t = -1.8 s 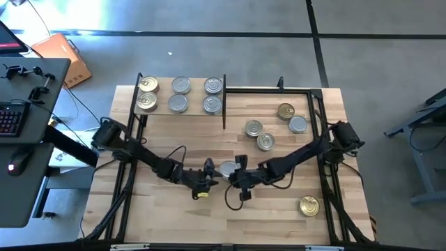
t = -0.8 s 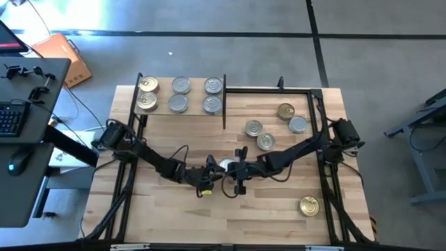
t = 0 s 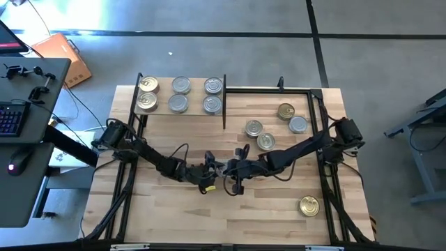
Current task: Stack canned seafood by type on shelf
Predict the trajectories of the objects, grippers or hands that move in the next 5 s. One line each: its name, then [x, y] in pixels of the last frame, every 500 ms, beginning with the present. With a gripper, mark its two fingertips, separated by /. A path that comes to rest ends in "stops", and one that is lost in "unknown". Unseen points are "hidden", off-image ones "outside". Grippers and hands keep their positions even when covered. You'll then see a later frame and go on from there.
silver can with blue label: [226, 168] [215, 146] [204, 124] [193, 102] [184, 83] stops
robot's left gripper: [224, 165]/[221, 172] [223, 168]/[221, 174] [211, 159]/[211, 164] [188, 102]/[190, 107] [178, 78]/[178, 84] [177, 77]/[176, 83] [175, 74]/[174, 83] [178, 73]/[177, 85] [182, 77]/[181, 88] [185, 82]/[184, 94] [183, 83]/[183, 93]
robot's right gripper: [224, 173]/[224, 173] [224, 173]/[224, 173] [235, 179]/[235, 179] [235, 183]/[235, 183] stops

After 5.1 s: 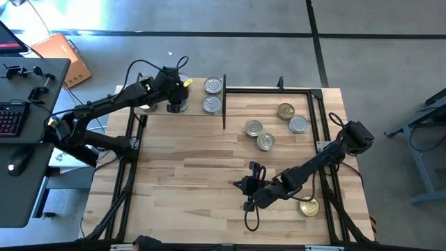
can with purple label: [266, 142] [266, 142] [266, 142] [266, 142] [266, 142] [266, 142] [266, 142] [266, 142] [264, 144] [257, 156] [250, 168]
robot's left gripper: [183, 83]/[183, 93] [180, 80]/[181, 89] [178, 91]/[180, 100] [179, 102]/[180, 105] [179, 103]/[180, 105] [184, 103]/[185, 105] [203, 128]/[203, 129] [216, 168]/[216, 168] [223, 175]/[223, 175] [223, 177]/[223, 177] [223, 182]/[222, 183]
robot's right gripper: [234, 183]/[234, 183] [234, 183]/[234, 183] [234, 183]/[234, 183] [234, 183]/[234, 183] [234, 183]/[234, 183] [238, 181]/[238, 181] [264, 171]/[264, 170] [269, 164]/[271, 157] [261, 151]/[262, 147] [258, 158]/[258, 157] [248, 172]/[248, 172]

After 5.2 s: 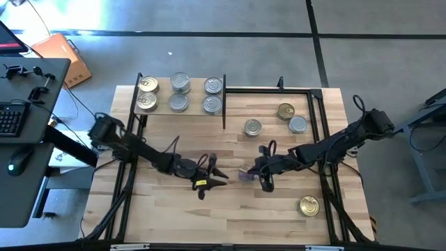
can with purple label: [247, 173] [247, 174] [248, 174] [246, 171] [227, 154] [215, 143] hidden hidden hidden hidden hidden
robot's left gripper: [229, 179]/[227, 183] [244, 169]/[240, 181] [247, 170]/[245, 181] [248, 172]/[246, 180] [237, 167]/[235, 174] [191, 108]/[193, 116] [155, 71]/[158, 79] [147, 72]/[149, 81] [147, 74]/[149, 84] [150, 75]/[153, 88] [154, 78]/[157, 91]

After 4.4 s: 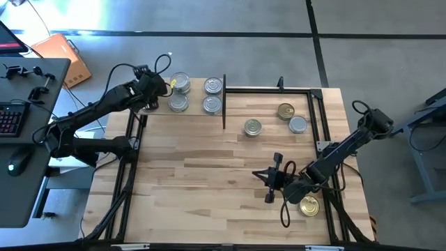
robot's left gripper: [149, 74]/[152, 87] [153, 77]/[156, 90] [152, 74]/[156, 87] [150, 72]/[155, 86] [155, 78]/[162, 86] [194, 113]/[195, 120] [204, 153]/[204, 160] [213, 166]/[212, 172] stops
robot's right gripper: [252, 172]/[252, 172] [252, 172]/[252, 172] [252, 174]/[252, 174] [252, 174]/[252, 174] [252, 173]/[252, 173] [251, 167]/[251, 167] [274, 144]/[274, 144] [291, 134]/[296, 128] [291, 126]/[297, 122] [292, 129]/[295, 127] [286, 138]/[286, 138]

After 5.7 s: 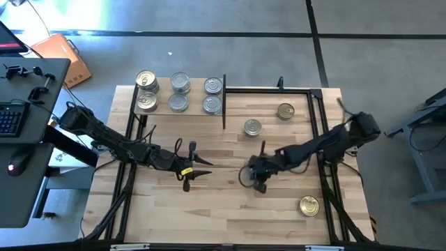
silver can with blue label: [251, 172] [234, 178] [233, 178] [234, 175] [234, 173] [234, 173] [232, 172] [229, 170] [227, 169] stops
robot's left gripper: [213, 166]/[212, 172] [204, 171]/[203, 177] [209, 176]/[207, 182] [217, 177]/[215, 182] [223, 176]/[220, 184] [224, 172]/[221, 182] [224, 172]/[221, 182] [226, 174]/[223, 183] [226, 170]/[222, 178] [224, 173]/[221, 180] [222, 174]/[220, 179]
robot's right gripper: [252, 178]/[252, 178] [229, 185]/[229, 185] [234, 191]/[232, 183] [237, 183]/[236, 182] [233, 182]/[233, 182] [229, 183]/[229, 182] [237, 182]/[236, 178] [229, 180]/[229, 180] [224, 177]/[224, 177] [221, 176]/[221, 176] [224, 172]/[224, 172]

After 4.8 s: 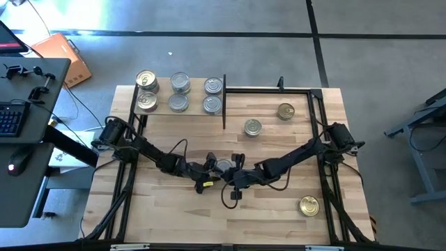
robot's left gripper: [223, 172]/[220, 179] [221, 180]/[221, 181] [221, 184]/[221, 184] [221, 183]/[221, 183] [222, 181]/[222, 181] [224, 178]/[224, 178] [223, 177]/[222, 180] [221, 165]/[220, 174] stops
robot's right gripper: [221, 176]/[221, 176] [231, 173]/[231, 171] [234, 186]/[232, 178] [231, 185]/[228, 178] [230, 180]/[227, 171] [226, 177]/[226, 170] [225, 175]/[225, 170] [223, 171]/[223, 165] stops

